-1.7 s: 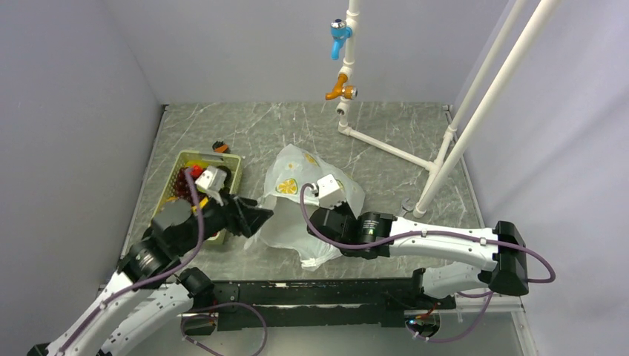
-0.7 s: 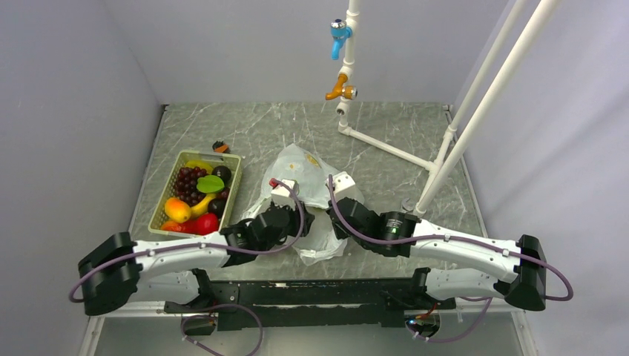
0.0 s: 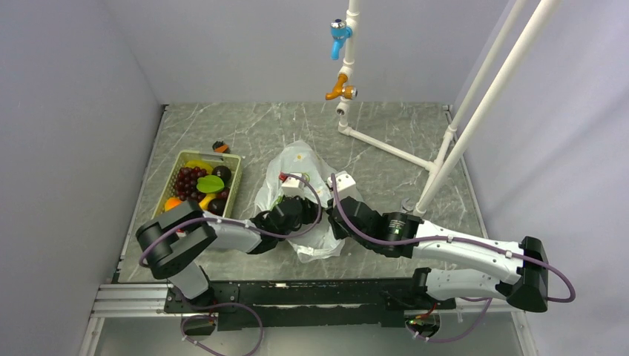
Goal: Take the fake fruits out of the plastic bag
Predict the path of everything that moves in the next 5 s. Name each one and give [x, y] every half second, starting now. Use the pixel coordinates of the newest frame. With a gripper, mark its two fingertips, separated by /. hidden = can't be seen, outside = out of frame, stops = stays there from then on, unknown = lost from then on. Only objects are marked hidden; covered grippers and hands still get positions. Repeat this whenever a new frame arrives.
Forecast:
round green lime: hidden hidden hidden hidden [307, 233] [310, 238] [279, 202] hidden hidden hidden [197, 200]
robot's left gripper: [307, 202]/[324, 204] [313, 195]/[333, 196] [315, 192]/[327, 192] [311, 210]/[324, 212] [300, 224]/[310, 228] [311, 237]/[318, 244] [279, 192]/[291, 201] [209, 143]/[230, 143] [187, 172]/[205, 168] [192, 181]/[209, 178] [177, 178]/[207, 173]
robot's right gripper: [329, 218]/[329, 218] [329, 218]/[329, 218] [334, 220]/[334, 220] [342, 217]/[342, 217] [344, 215]/[344, 215] [324, 204]/[324, 204] [337, 213]/[337, 213] [341, 217]/[341, 217] stops

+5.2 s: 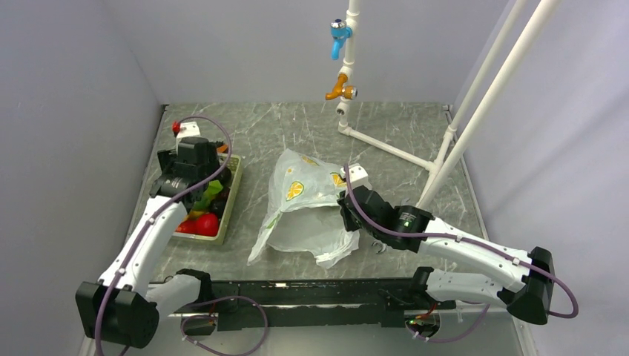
white plastic bag with lemon print: [309, 208] [308, 207] [304, 216] [310, 218] [313, 222] [312, 221] [311, 221] [310, 217] [315, 218] stops
robot's left gripper: [176, 174]/[208, 168] [238, 192]/[257, 197] [292, 225]/[303, 235] [298, 227]/[308, 237] [298, 214]/[312, 224] [279, 202]/[291, 214] [311, 235]/[317, 239] [303, 213]/[317, 217] [309, 208]/[333, 212] [313, 205]/[335, 208] [319, 210]/[339, 217]
robot's right gripper: [342, 211]/[342, 211] [339, 212]/[339, 212] [317, 221]/[317, 221] [323, 231]/[323, 231] [326, 224]/[326, 224] [329, 220]/[329, 220] [333, 214]/[333, 214] [331, 221]/[331, 221] [335, 232]/[335, 232] stops

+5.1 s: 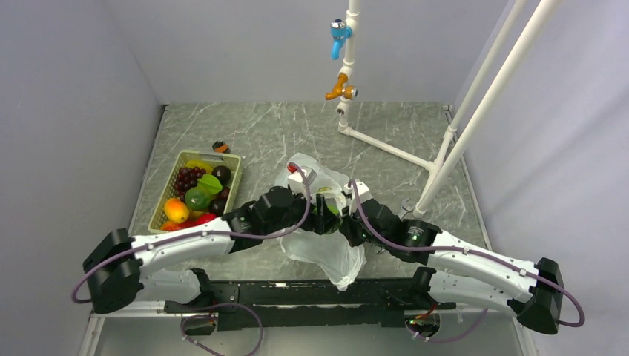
small striped watermelon: [328, 218] [308, 209] [246, 160] hidden [220, 168] stops
robot's left gripper: [320, 211]/[339, 219] [311, 211]/[323, 230] [211, 147]/[239, 148] [200, 163]/[223, 159] [209, 166]/[233, 161] [202, 161]/[229, 157] [200, 161]/[227, 159] [259, 198]/[279, 203] [289, 230]/[303, 242] [303, 222]/[323, 231] [281, 202]/[302, 205]
robot's right gripper: [340, 228]/[340, 228] [343, 224]/[343, 224] [344, 224]/[344, 224] [341, 223]/[341, 223] [338, 223]/[338, 223] [336, 219]/[336, 219] [336, 217]/[336, 217] [333, 218]/[333, 218] [328, 221]/[328, 221] [322, 223]/[322, 223] [334, 230]/[334, 230]

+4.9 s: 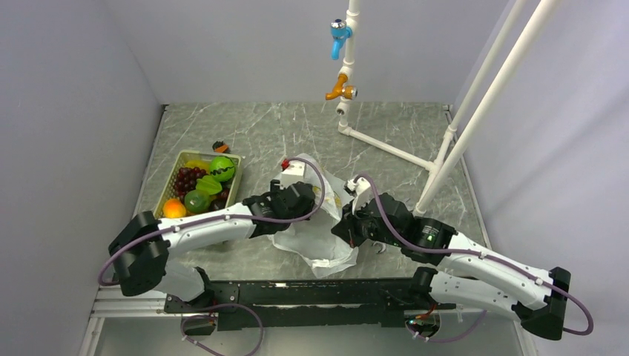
large netted green melon: hidden hidden hidden hidden hidden hidden hidden hidden [322, 216] [304, 213] [308, 200]
robot's left gripper: [285, 202]/[305, 205] [239, 199]/[265, 199] [269, 207]/[288, 218] [294, 234]/[312, 246] [295, 206]/[318, 210] [316, 200]/[333, 204] [327, 195]/[340, 198] [334, 192]/[337, 192] [330, 188]/[330, 188] [310, 192]/[310, 192] [309, 175]/[309, 175]
robot's right gripper: [332, 230]/[332, 230] [337, 232]/[337, 232] [335, 234]/[335, 234] [329, 225]/[329, 225] [328, 225]/[328, 225] [328, 225]/[328, 225] [329, 224]/[329, 224] [330, 224]/[330, 224] [337, 222]/[337, 222] [340, 218]/[340, 218] [347, 216]/[347, 216]

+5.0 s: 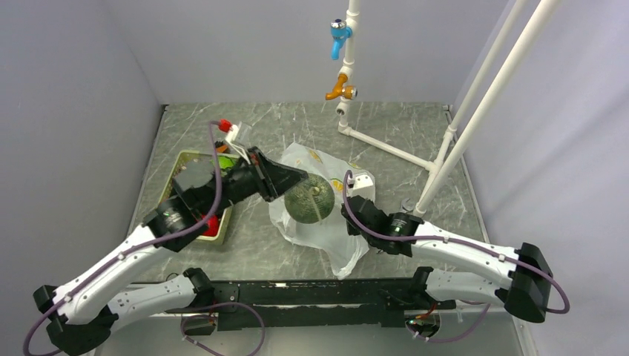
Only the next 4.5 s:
white plastic bag with lemon print: [319, 207] [333, 204] stops
large netted green melon: [309, 199] [214, 168] [186, 172] stops
robot's left gripper: [306, 172]/[306, 172] [224, 125]/[224, 125] [184, 135]/[184, 135] [197, 146]/[197, 146] [183, 151]/[186, 150] [171, 157]/[197, 147] [167, 161]/[198, 152] [207, 191]/[230, 190] [174, 189]/[204, 197] [155, 194]/[190, 203]
robot's right gripper: [349, 216]/[349, 216] [366, 208]/[366, 208] [368, 212]/[368, 212] [366, 212]/[366, 212] [363, 214]/[363, 214] [362, 215]/[362, 215] [360, 210]/[360, 210] [350, 212]/[367, 207] [374, 182]/[405, 173] [441, 165]/[473, 158]

